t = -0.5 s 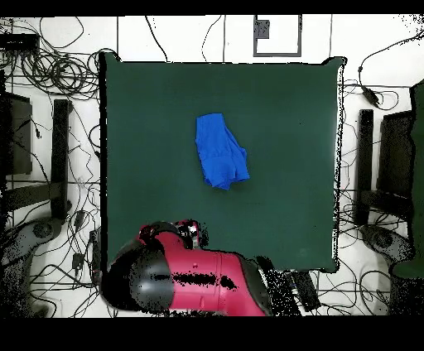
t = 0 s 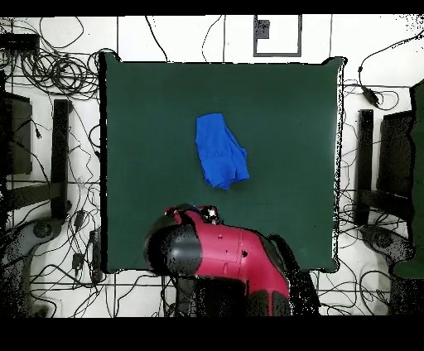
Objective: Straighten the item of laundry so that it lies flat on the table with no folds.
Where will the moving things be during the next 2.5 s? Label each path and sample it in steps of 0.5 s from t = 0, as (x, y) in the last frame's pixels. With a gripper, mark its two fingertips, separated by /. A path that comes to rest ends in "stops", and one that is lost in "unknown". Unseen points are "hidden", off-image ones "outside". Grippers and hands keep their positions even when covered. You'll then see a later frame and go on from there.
gripper: (192, 207)/(207, 206) (196, 208)/(210, 207) (201, 206)/(214, 206) (203, 196)/(217, 196) (205, 187)/(219, 187) (207, 185)/(220, 185)

